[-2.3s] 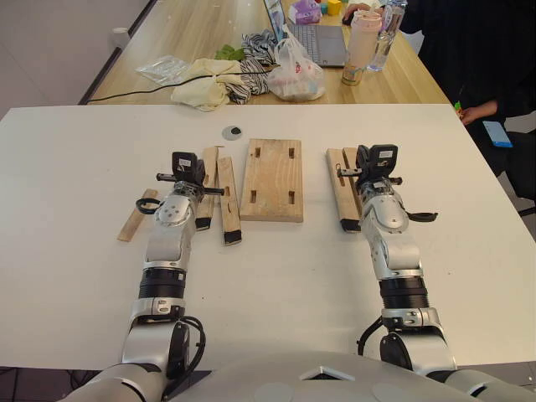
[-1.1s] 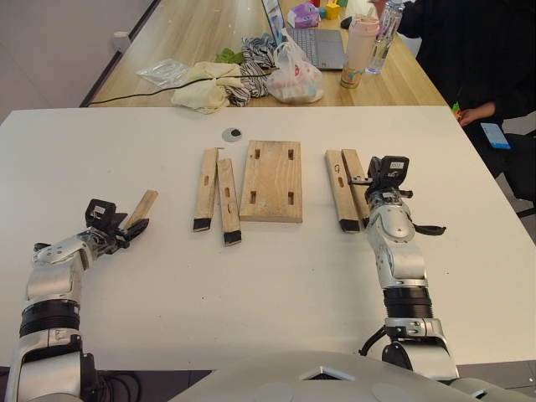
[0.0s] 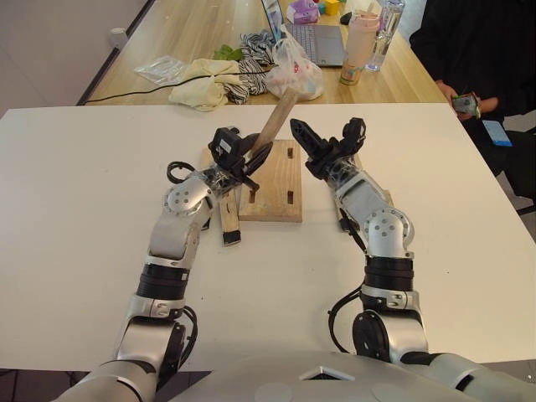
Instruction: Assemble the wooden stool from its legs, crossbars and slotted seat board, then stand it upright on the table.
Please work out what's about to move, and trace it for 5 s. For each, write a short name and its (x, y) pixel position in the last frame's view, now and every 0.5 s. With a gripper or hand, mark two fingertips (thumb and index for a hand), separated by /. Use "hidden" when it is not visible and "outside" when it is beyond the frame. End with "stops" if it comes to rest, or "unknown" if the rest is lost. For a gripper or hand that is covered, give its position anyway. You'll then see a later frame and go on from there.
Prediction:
short wooden crossbar: (271, 129) (282, 144) (317, 149) (357, 151) (390, 151) (387, 152) (382, 156) (376, 154) (373, 161) (370, 163) (368, 165)
wooden leg marked G: (343, 190) (343, 190) (343, 190) (343, 190) (343, 190) (343, 190) (339, 190) (336, 190) (336, 190) (331, 192) (327, 194)
green snack packet: (466, 106) (458, 108) stops
left gripper: (260, 134)/(273, 142) (271, 149)/(284, 158) (264, 153)/(274, 161) (251, 154)/(259, 159) (239, 156)/(245, 160) (234, 162)/(239, 165) (234, 163)/(239, 167) (234, 164)/(239, 168) (231, 161)/(236, 164) (227, 166)/(232, 168) (222, 172)/(229, 173)
right gripper: (291, 120)/(298, 120) (295, 115)/(304, 115) (326, 119)/(336, 119) (365, 126)/(376, 125) (396, 129)/(408, 129) (395, 130)/(407, 131) (390, 135)/(402, 135) (381, 132)/(394, 134) (373, 142)/(387, 144) (360, 173)/(379, 170) (350, 202)/(371, 194)
hand on the right: (471, 104)/(458, 115) (463, 107)/(460, 116) (461, 108)/(459, 117) (460, 109)/(458, 117) (458, 109)/(457, 117) (456, 109)/(457, 116) (456, 109)/(457, 117) (456, 110)/(457, 117) (454, 114)/(456, 121) (456, 112)/(457, 119) (458, 111)/(457, 118)

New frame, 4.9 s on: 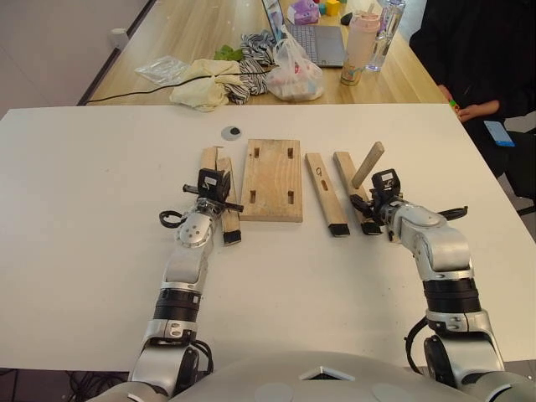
short wooden crossbar: (368, 165) (369, 111) (369, 44) (353, 77) (330, 107) (256, 116) (254, 133) (264, 142) (274, 152) (278, 158) (275, 151)
wooden leg with black tip: (356, 192) (337, 142) (312, 79) (276, 123) (265, 146) (215, 129) (216, 140) (224, 143) (232, 146) (237, 152) (236, 151)
green snack packet: (454, 107) (456, 106) (458, 106) (460, 106) (461, 105) (465, 100) (463, 106) (461, 100) (459, 96) hidden hidden
left gripper: (223, 170)/(229, 172) (236, 143)/(242, 144) (254, 107)/(260, 106) (261, 100)/(276, 100) (232, 87)/(246, 83) (205, 76)/(217, 82) (211, 91)/(222, 101) (228, 101)/(235, 115) (244, 111)/(248, 130) (252, 121)/(255, 142) (246, 120)/(251, 138)
right gripper: (350, 197)/(372, 190) (339, 167)/(361, 157) (326, 124)/(348, 110) (314, 173)/(327, 149) (316, 192)/(326, 170) (335, 166)/(346, 159) (358, 126)/(366, 125) (358, 127)/(366, 125) (356, 128)/(364, 127) (352, 133)/(360, 132) (353, 137)/(361, 135)
hand on the left: (451, 96)/(450, 103) (453, 96)/(451, 103) (456, 95)/(453, 102) (461, 92)/(454, 102) (465, 89)/(458, 99) (472, 80)/(463, 92) (526, 10)/(534, 12) (488, 49)/(487, 56) (447, 68)/(439, 80) (406, 16)/(401, 29) outside
hand on the right: (458, 111)/(457, 118) (460, 111)/(458, 118) (461, 111)/(460, 118) (464, 111)/(461, 118) (466, 109)/(461, 118) (470, 108)/(464, 116) (469, 109)/(464, 116) (477, 120)/(491, 133) (484, 129)/(513, 146) outside outside

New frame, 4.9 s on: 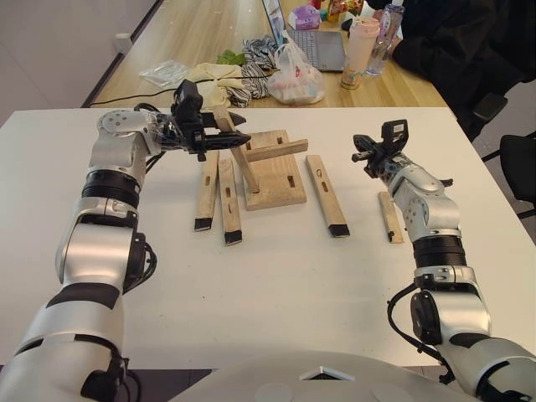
short wooden crossbar: (276, 151) (276, 157) (280, 167) (282, 173) stops
wooden leg with black tip: (236, 151) (236, 155) (237, 164) (237, 171) stops
wooden leg with black tip: (229, 201) (229, 201) (229, 201) (228, 201) (226, 203) (224, 201) (219, 200) (215, 203) (245, 153) (299, 71) (324, 73)
wooden leg with black tip: (206, 188) (206, 188) (206, 188) (204, 189) (199, 190) (193, 190) (190, 188) stops
slotted wooden seat board: (271, 170) (273, 175) (275, 178) stops
left gripper: (247, 120)/(251, 137) (247, 127)/(250, 145) (227, 145)/(233, 165) (214, 170)/(227, 186) (222, 189)/(238, 196) (214, 191)/(230, 195) (212, 193)/(228, 197) (205, 204)/(222, 210) (228, 157)/(246, 171) (272, 79)/(292, 106) (263, 44)/(284, 64)
right gripper: (353, 137)/(361, 135) (352, 140)/(360, 138) (352, 144)/(360, 143) (358, 150)/(365, 149) (366, 158)/(373, 157) (364, 163)/(372, 162) (374, 162)/(382, 161) (403, 150)/(410, 150) (395, 92)/(408, 92) (376, 15)/(397, 15) (371, 18)/(392, 19)

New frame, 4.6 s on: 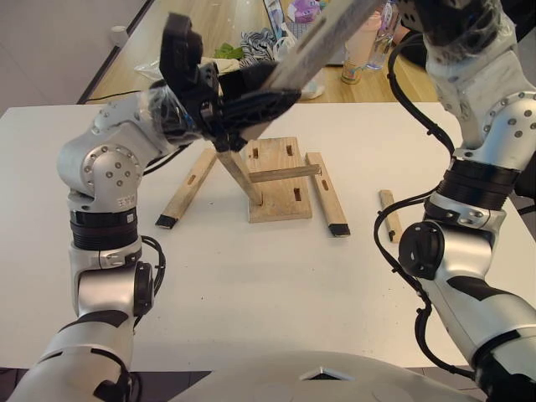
short wooden crossbar: (285, 173) (285, 173) (285, 173) (282, 173) (274, 173) (260, 175) (261, 173) (258, 171) (254, 168) (256, 167) (258, 167)
wooden leg with black tip: (240, 172) (240, 172) (240, 172) (238, 171) (229, 171) (214, 171) (216, 172) (216, 171) stops
wooden leg with black tip: (310, 54) (327, 78) (345, 101) (351, 128) (338, 153) (319, 153) (310, 157) (302, 160) (296, 159) (300, 161) (307, 160)
slotted wooden seat board: (276, 180) (276, 180) (276, 180) (275, 180) (270, 180) (259, 181) stops
left gripper: (281, 64)/(301, 93) (259, 39)/(280, 57) (237, 15)/(258, 21) (225, 2)/(243, 2) (225, 9)/(240, 9) (224, 27)/(246, 29) (234, 46)/(260, 53) (243, 57)/(273, 68) (235, 54)/(264, 60) (238, 51)/(267, 57) (241, 49)/(271, 56)
right gripper: (373, 0)/(395, 0) (370, 23)/(391, 24) (368, 46)/(386, 47) (361, 81)/(375, 80) (345, 130)/(350, 119) (317, 149)/(316, 131) (306, 156)/(302, 136) (296, 162)/(291, 142) (293, 160)/(291, 139) (306, 164)/(306, 141) (313, 165)/(313, 141)

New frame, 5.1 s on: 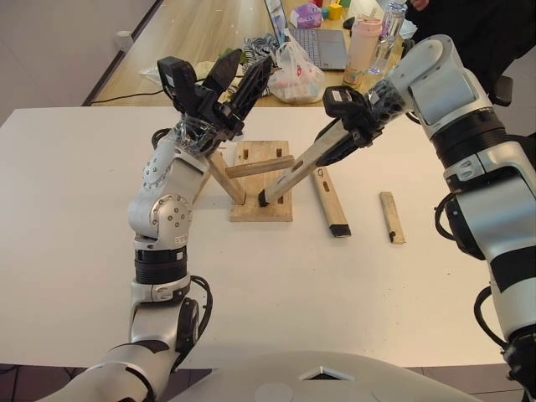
wooden leg with black tip: (214, 167) (206, 159) stops
wooden leg with black tip: (308, 160) (337, 131) (322, 20) (330, 57) (326, 89) (315, 119) (304, 144) (297, 152) (294, 155) stops
left gripper: (241, 49)/(271, 56) (225, 48)/(256, 52) (260, 4)/(280, 6) (206, 1)/(223, 2) (188, 4)/(203, 4) (194, 10)/(207, 10) (199, 17)/(210, 17) (199, 24)/(212, 24) (240, 74)/(251, 83) (264, 139)/(266, 156) (269, 151)/(270, 167)
right gripper: (315, 165)/(315, 141) (339, 140)/(344, 115) (321, 28)/(333, 15) (317, 30)/(330, 15) (312, 50)/(323, 36) (306, 82)/(314, 71) (299, 112)/(304, 102) (284, 134)/(287, 117) (278, 143)/(280, 123) (276, 145)/(278, 125) (274, 147)/(277, 127)
hand on the left: (420, 8)/(412, 3) (414, 38)/(407, 42) outside outside outside outside (416, 17)/(407, 24) (414, 36)/(408, 41) (412, 41)/(405, 44) (410, 44)/(404, 48) (408, 47)/(403, 50)

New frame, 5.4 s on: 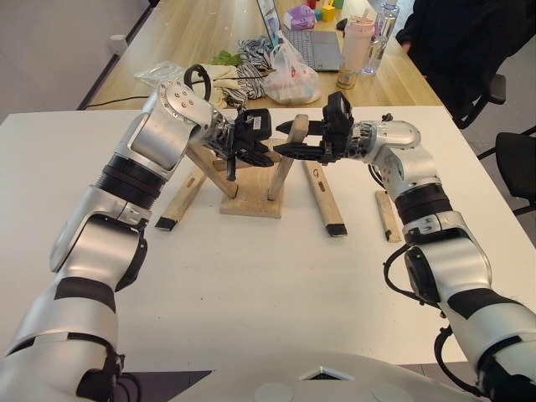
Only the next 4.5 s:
short wooden crossbar: (247, 162) (245, 165) (242, 162) (242, 160) (244, 160) (245, 161) (245, 162) (232, 148) (222, 145) (225, 152)
wooden leg with black tip: (204, 161) (203, 163) (201, 164) (201, 162) (202, 160) (201, 157) (200, 155) (207, 127) (210, 149) (209, 170)
wooden leg with black tip: (288, 157) (286, 158) (280, 152) (282, 149) (287, 150) (287, 151) (288, 152) (246, 130) (224, 118) (229, 121)
slotted wooden seat board: (255, 177) (252, 178) (254, 175) (254, 173) (255, 173) (255, 173) (255, 173) (259, 168) (267, 186) (270, 198)
left gripper: (270, 151)/(274, 164) (268, 157)/(271, 170) (265, 154)/(269, 173) (268, 146)/(272, 166) (234, 112)/(241, 126) (170, 61)/(184, 69) (105, 10)/(127, 11) (150, 58)/(166, 61) (196, 104)/(206, 108) (178, 183)/(184, 188)
right gripper: (273, 148)/(276, 128) (270, 150)/(273, 129) (273, 161)/(279, 139) (280, 173)/(288, 150) (296, 162)/(304, 144) (315, 139)/(322, 130) (334, 116)/(341, 115) (282, 143)/(290, 141) (215, 148)/(223, 143) (275, 170)/(280, 162)
hand on the left: (407, 49)/(402, 52) (404, 50)/(399, 53) (408, 49)/(403, 52) (411, 43)/(406, 46) (412, 40)/(407, 43) (411, 39)/(406, 42) (411, 37)/(405, 40) (413, 40)/(407, 43) (413, 43)/(408, 45) outside

